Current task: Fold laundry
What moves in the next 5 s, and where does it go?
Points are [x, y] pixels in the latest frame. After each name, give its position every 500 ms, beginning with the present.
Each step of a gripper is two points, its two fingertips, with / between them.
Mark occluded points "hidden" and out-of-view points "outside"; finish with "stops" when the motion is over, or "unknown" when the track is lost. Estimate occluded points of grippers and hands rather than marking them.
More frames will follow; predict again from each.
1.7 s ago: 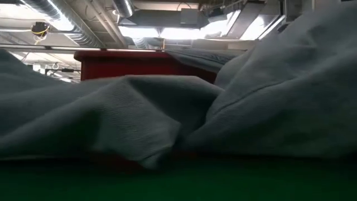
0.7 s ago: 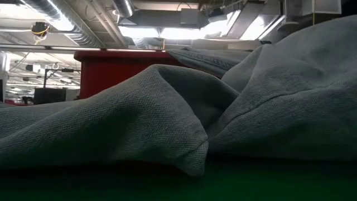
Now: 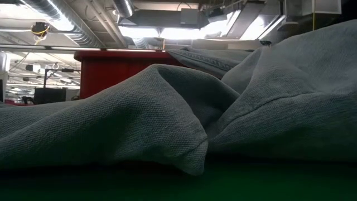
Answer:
light blue jeans: [215, 108] [211, 110] [207, 100] [205, 89] [214, 100] [222, 111] [228, 119] [225, 117] [223, 122] [220, 126] [219, 128]
robot's left gripper: outside outside outside outside outside [0, 108]/[1, 108] [1, 107]/[3, 112] outside/[0, 89] [129, 56]/[135, 49] [127, 104]/[131, 100] [104, 133]/[108, 131]

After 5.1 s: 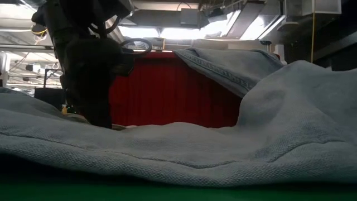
robot's left gripper: [105, 133]/[108, 131] [106, 133]/[108, 131] [106, 133]/[109, 130] [106, 133]/[109, 130] [107, 132]/[110, 130] [110, 131]/[113, 128] [111, 131]/[114, 128] [110, 124]/[112, 116] [124, 113]/[124, 104] [111, 123]/[111, 116] [104, 126]/[103, 120]

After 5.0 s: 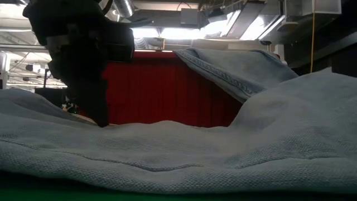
robot's left gripper: [104, 126]/[103, 120] [110, 124]/[110, 119] [110, 124]/[111, 119] [109, 126]/[109, 120] [109, 125]/[109, 120] [115, 124]/[115, 119] [118, 122]/[118, 117] [117, 122]/[118, 117] [85, 99]/[82, 90] outside outside
robot's right gripper: outside outside outside outside outside outside outside outside outside [327, 52]/[327, 52] [315, 39]/[315, 39]

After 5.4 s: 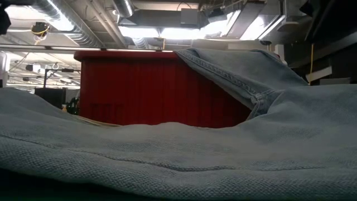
light blue jeans: [214, 138] [214, 138] [214, 138] [206, 137] [198, 134] [192, 133] [187, 129] [179, 123] [177, 120] [182, 120] [184, 120]
robot's right gripper: [318, 37]/[311, 41] [320, 36]/[310, 41] [320, 36]/[310, 41] [320, 36]/[311, 41] [320, 37]/[311, 41] [320, 38]/[310, 42] [324, 45]/[314, 47] [325, 46]/[315, 48] [318, 38]/[307, 41] outside outside

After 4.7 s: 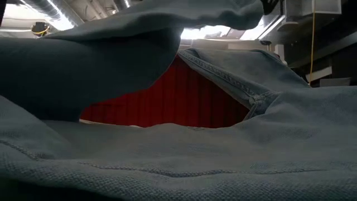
robot's left gripper: outside outside outside outside outside outside outside outside [57, 25]/[47, 11] [16, 91]/[4, 88] [27, 96]/[22, 95]
robot's right gripper: outside outside outside/[215, 7] outside/[212, 14] outside/[209, 13] outside/[205, 19] [200, 17]/[204, 29] [204, 15]/[204, 17] outside stops

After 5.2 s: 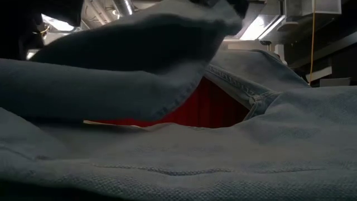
light blue jeans: [183, 123] [177, 120] [176, 122] [177, 126] [176, 126] [171, 123] [170, 115] stops
robot's left gripper: [9, 93]/[9, 93] outside outside outside outside outside [5, 34]/[7, 18] [65, 76]/[62, 72] [68, 110]/[59, 108] [66, 111]/[53, 107] [66, 111]/[54, 107]

